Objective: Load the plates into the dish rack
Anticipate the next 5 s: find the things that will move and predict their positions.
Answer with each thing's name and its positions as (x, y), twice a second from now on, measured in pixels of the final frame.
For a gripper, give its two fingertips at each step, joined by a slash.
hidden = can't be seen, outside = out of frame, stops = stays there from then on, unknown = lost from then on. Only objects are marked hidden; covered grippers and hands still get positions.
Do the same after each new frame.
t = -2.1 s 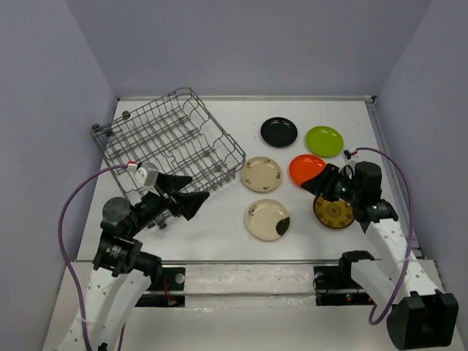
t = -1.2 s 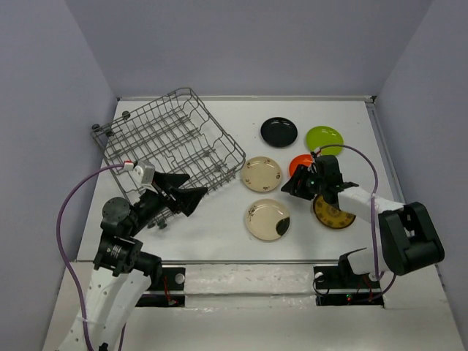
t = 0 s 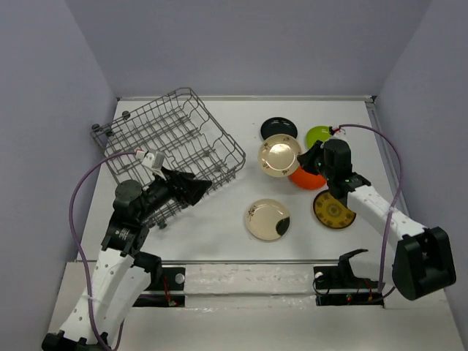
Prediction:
cream floral plate: (280, 156) (254, 158) (231, 171) (198, 144) hidden hidden hidden (133, 160) stops
robot's left gripper: (195, 174)/(211, 181) (211, 174)/(224, 176) (219, 171)/(219, 171) (186, 146)/(187, 146) (120, 162)/(122, 161) (122, 166)/(123, 166) (124, 156)/(126, 156) (129, 157)/(131, 156) (131, 160)/(133, 160) (125, 165)/(140, 160) (121, 159)/(144, 151)
robot's right gripper: (300, 157)/(300, 157) (274, 156)/(274, 156) (250, 165)/(250, 165) (247, 164)/(258, 163) (256, 170)/(268, 169) stops

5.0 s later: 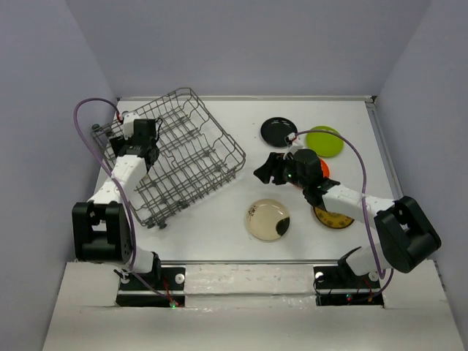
cream plate with dark patch: (268, 219) (268, 219) (268, 219) (267, 209) (266, 198) (252, 190) (240, 175) (168, 134) hidden hidden (151, 156)
robot's left gripper: (122, 161)/(143, 153) (130, 140)/(157, 130) (205, 175)/(224, 179) (214, 180)/(230, 189) (222, 189)/(238, 197) (228, 193)/(241, 196) (225, 177)/(225, 177) (155, 143)/(156, 143) (145, 150)/(146, 150) (142, 152)/(142, 152) (149, 156)/(149, 156)
robot's right gripper: (255, 171)/(266, 170) (267, 172)/(270, 172) (285, 205)/(295, 208) (283, 221)/(285, 223) (287, 203)/(287, 203) (271, 189)/(271, 189) (260, 181)/(269, 182) (258, 172)/(270, 172) (258, 178)/(270, 178) (255, 179)/(267, 179) (254, 180)/(265, 180)

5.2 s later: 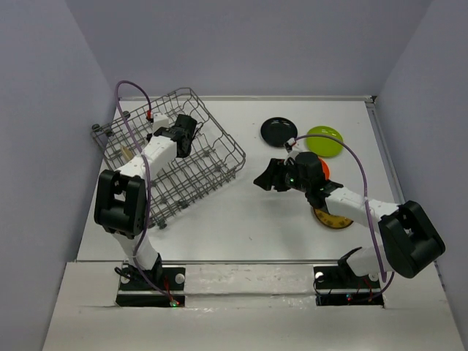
black plate: (279, 132) (279, 132) (279, 132) (279, 132) (279, 132) (279, 132) (279, 132) (279, 132) (278, 131) (279, 122) (269, 122)
robot's left gripper: (150, 160)/(150, 159) (151, 161)/(152, 161) (148, 164)/(155, 162) (143, 159)/(159, 154) (160, 144)/(183, 139) (180, 151)/(205, 147) (218, 169)/(232, 173) (221, 174)/(233, 183) (216, 170)/(230, 177) (218, 167)/(232, 167) (225, 153)/(240, 150)
robot's right gripper: (254, 181)/(265, 180) (254, 181)/(264, 181) (253, 180)/(264, 179) (253, 179)/(264, 179) (260, 174)/(271, 174) (282, 168)/(284, 168) (289, 139)/(296, 144) (292, 138)/(299, 144) (294, 137)/(298, 141) (297, 132)/(297, 132) (292, 125)/(292, 125)

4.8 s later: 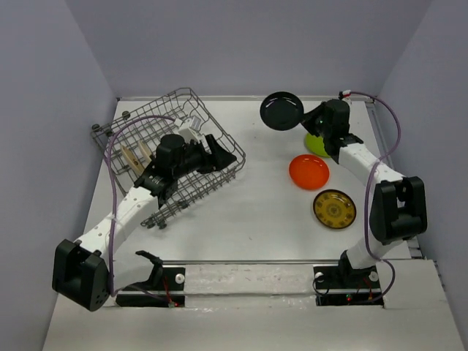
black plate: (282, 111) (250, 138) (240, 145) (215, 140) (175, 129) (162, 140) (162, 141) (163, 142) (164, 147) stops
robot's left gripper: (221, 159)/(236, 157) (223, 142)/(239, 138) (219, 142)/(224, 141) (199, 137)/(199, 137) (154, 130)/(154, 130) (153, 137)/(154, 137) (151, 133)/(152, 133) (154, 133)/(154, 133) (154, 138)/(154, 138) (156, 140)/(157, 140) (151, 142)/(161, 141)
robot's right gripper: (300, 117)/(300, 117) (268, 140)/(268, 140) (256, 147)/(256, 147) (250, 148)/(257, 152) (255, 157)/(262, 160) (256, 161)/(263, 164) (256, 163)/(263, 166) stops

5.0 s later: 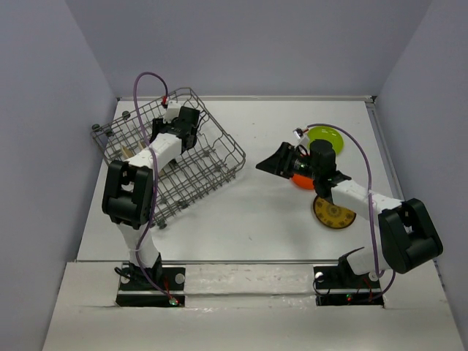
green plate: (325, 141) (325, 141) (325, 141) (325, 141) (324, 141) (322, 128) (300, 112) (240, 139) (219, 136) (200, 126) hidden
robot's left gripper: (150, 142)/(161, 141) (147, 141)/(166, 139) (160, 112)/(186, 107) (177, 137)/(203, 137) (182, 140)/(207, 141) (191, 141)/(215, 144) (210, 143)/(227, 144) (214, 149)/(228, 146) (219, 144)/(220, 144) (177, 127)/(179, 126) (170, 139)/(172, 139)
robot's right gripper: (256, 165)/(263, 168) (257, 166)/(264, 168) (276, 157)/(283, 160) (344, 142)/(350, 151) (336, 148)/(339, 154) (339, 146)/(339, 146) (304, 121)/(304, 121) (257, 141)/(257, 141) (248, 151)/(252, 154) (254, 158)/(261, 162) (257, 165)/(264, 168)

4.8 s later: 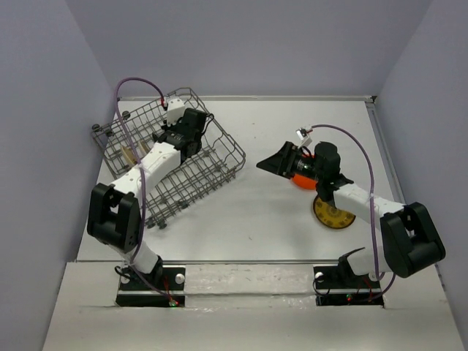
orange plate: (309, 172) (309, 172) (309, 172) (309, 172) (309, 172) (309, 172) (309, 172) (309, 172) (307, 171) (298, 160) (286, 147)
robot's left gripper: (172, 140)/(173, 140) (171, 134)/(173, 134) (171, 134)/(172, 134) (174, 137)/(175, 136) (173, 139)/(178, 138) (167, 142)/(183, 138) (174, 122)/(198, 115) (204, 138)/(225, 140) (213, 150)/(231, 155) (223, 153)/(239, 159) (233, 161)/(248, 162)
robot's right gripper: (257, 164)/(264, 167) (255, 168)/(262, 171) (253, 170)/(260, 173) (252, 170)/(259, 172) (252, 168)/(260, 170) (257, 156)/(268, 158) (298, 147)/(302, 149) (328, 162)/(338, 169) (324, 172)/(330, 176) (328, 164)/(328, 164) (311, 147)/(311, 147)

